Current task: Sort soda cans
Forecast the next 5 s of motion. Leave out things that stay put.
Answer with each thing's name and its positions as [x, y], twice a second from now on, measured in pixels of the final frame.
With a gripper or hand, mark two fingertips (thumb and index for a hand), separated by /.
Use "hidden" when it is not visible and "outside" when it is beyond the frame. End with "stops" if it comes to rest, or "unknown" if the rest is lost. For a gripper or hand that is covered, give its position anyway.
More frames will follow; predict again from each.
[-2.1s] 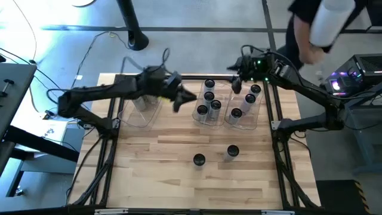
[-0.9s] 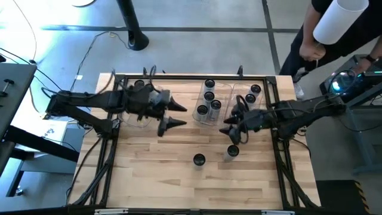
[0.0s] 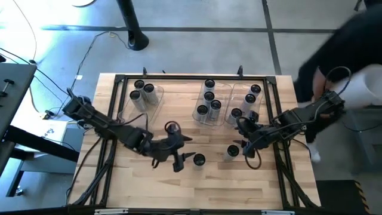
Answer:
silver can with black top: [199, 162] [199, 162] [199, 162] [199, 162] [199, 162] [199, 162] [199, 162] [199, 162] [199, 161] [200, 149] [205, 132]
hand on the left: [322, 100]/[318, 105] [371, 180]/[365, 185] outside outside outside outside outside outside outside outside outside
robot's left gripper: [192, 140]/[195, 153] [199, 150]/[201, 162] [200, 152]/[200, 165] [201, 149]/[202, 162] [202, 148]/[204, 161] [204, 149]/[204, 164] [202, 152]/[202, 167] [201, 152]/[200, 167] [202, 153]/[202, 168] [202, 147]/[202, 157] [202, 122]/[202, 134]
robot's right gripper: [233, 141]/[235, 130] [234, 140]/[237, 129] [233, 138]/[236, 127] [232, 135]/[236, 124] [232, 135]/[236, 124] [233, 134]/[236, 124] [233, 134]/[236, 124] [232, 133]/[236, 123] [232, 133]/[236, 123] [225, 138]/[228, 127] [228, 118]/[232, 107]

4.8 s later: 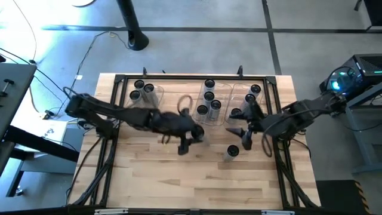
silver can with black top: [201, 134] [211, 129] [221, 124] [214, 118] [203, 111] [196, 107] [194, 106] [193, 105] [192, 105] [192, 107] [193, 110]
silver can with black top: [253, 94] [253, 94] [253, 94] [253, 94] [253, 94] [253, 94] [253, 94] [253, 94] [253, 95] [253, 98] [253, 102]
robot's left gripper: [202, 130]/[203, 141] [205, 118]/[206, 130] [220, 113]/[222, 125] [228, 110]/[230, 121] [207, 107]/[209, 118] [188, 95]/[191, 105] [189, 95]/[191, 105] [188, 94]/[191, 104] [188, 97]/[191, 107] [188, 98]/[191, 108] [189, 101]/[191, 111]
robot's right gripper: [226, 129]/[229, 118] [229, 113]/[234, 103] [229, 108]/[233, 96] [234, 92]/[242, 83] [233, 114]/[239, 105] [256, 151]/[256, 150] [260, 132]/[260, 132] [250, 121]/[250, 121] [243, 125]/[243, 125] [239, 128]/[239, 128] [236, 132]/[236, 132]

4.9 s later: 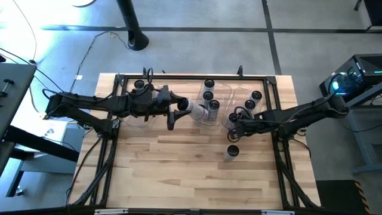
silver can with black top: [193, 109] [194, 113] [195, 117] [196, 117] [202, 117] [206, 123] [205, 127] [207, 129] [209, 129] stops
silver can with black top: [231, 153] [230, 156] [229, 158] [227, 159] stops
silver can with black top: [232, 121] [228, 128] [224, 134] [223, 136] [224, 137] stops
silver can with black top: [247, 109] [245, 117] [242, 125] stops
silver can with black top: [254, 100] [252, 109] [251, 117] [250, 119] stops
clear plastic bin: [243, 111] [240, 118] [238, 125] [236, 128] stops
robot's left gripper: [189, 100]/[191, 110] [190, 103]/[191, 114] [190, 108]/[191, 119] [190, 108]/[191, 119] [197, 109]/[198, 119] [205, 115]/[207, 125] [204, 120]/[206, 130] [207, 123]/[209, 132] [208, 121]/[211, 131] [209, 120]/[212, 130] [211, 123]/[214, 132]
robot's right gripper: [236, 131]/[236, 131] [232, 137]/[232, 137] [224, 145]/[224, 145] [222, 147]/[222, 147] [230, 139]/[230, 139] [236, 131]/[236, 131] [226, 132]/[226, 132] [221, 133]/[221, 133] stops

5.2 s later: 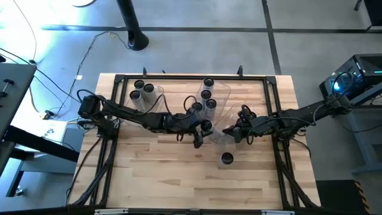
silver can with black top: [227, 137] [226, 138] [223, 136] [219, 135] stops
silver can with black top: [197, 112] [194, 110] [193, 109] [191, 107] [189, 105] stops
silver can with black top: [210, 109] [208, 108] [207, 107] [205, 106] [203, 105] stops
robot's right gripper: [223, 131]/[223, 131] [223, 131]/[223, 131] [228, 141]/[228, 141] [237, 149]/[237, 149] [234, 148]/[234, 148] [227, 142]/[227, 142] [224, 136]/[224, 136] [223, 136]/[223, 136] [222, 137]/[222, 137] stops

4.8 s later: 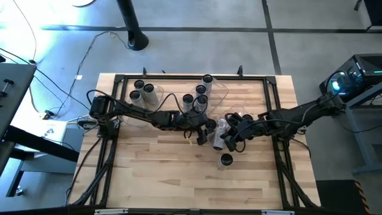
silver can with black top: [209, 128] [209, 117] [199, 122] [188, 126] [177, 131] stops
robot's left gripper: [211, 122]/[214, 130] [210, 109]/[212, 120] [180, 124]/[183, 134] [178, 126]/[182, 134] [177, 121]/[183, 134] [182, 115]/[187, 130] [201, 123]/[203, 131] [202, 126]/[202, 126] [201, 127]/[201, 127] [205, 133]/[205, 133] [208, 135]/[208, 135]
robot's right gripper: [220, 137]/[220, 137] [221, 131]/[221, 131] [219, 130]/[219, 130] [219, 130]/[219, 130] [218, 129]/[218, 129] [218, 129]/[218, 129] [218, 129]/[218, 129] [218, 126]/[218, 126] [214, 130]/[214, 130] [222, 138]/[222, 138] [223, 140]/[223, 140]

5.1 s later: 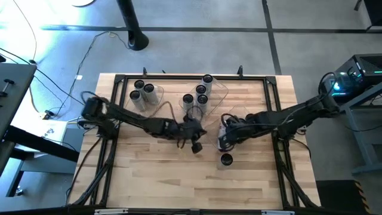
silver can with black top: [224, 136] [223, 136] [224, 136] [224, 136] [224, 136] [224, 136] [224, 136] [225, 133] [216, 118] [204, 112] [192, 117]
robot's left gripper: [207, 132]/[207, 132] [196, 119]/[196, 119] [190, 115]/[190, 115] [190, 112]/[190, 112] [190, 111]/[190, 111] [190, 111]/[190, 111] [191, 110]/[191, 110] [188, 105]/[188, 105] [183, 99]/[183, 99] [180, 102]/[175, 112] [183, 102]/[180, 113]
robot's right gripper: [226, 141]/[226, 141] [219, 139]/[219, 139] [219, 140]/[223, 139] [218, 137]/[231, 138] [218, 140]/[230, 141] [219, 142]/[230, 143] [221, 142]/[229, 143] [222, 140]/[230, 139] [219, 134]/[228, 133] [200, 120]/[207, 115] [198, 129]/[203, 121]

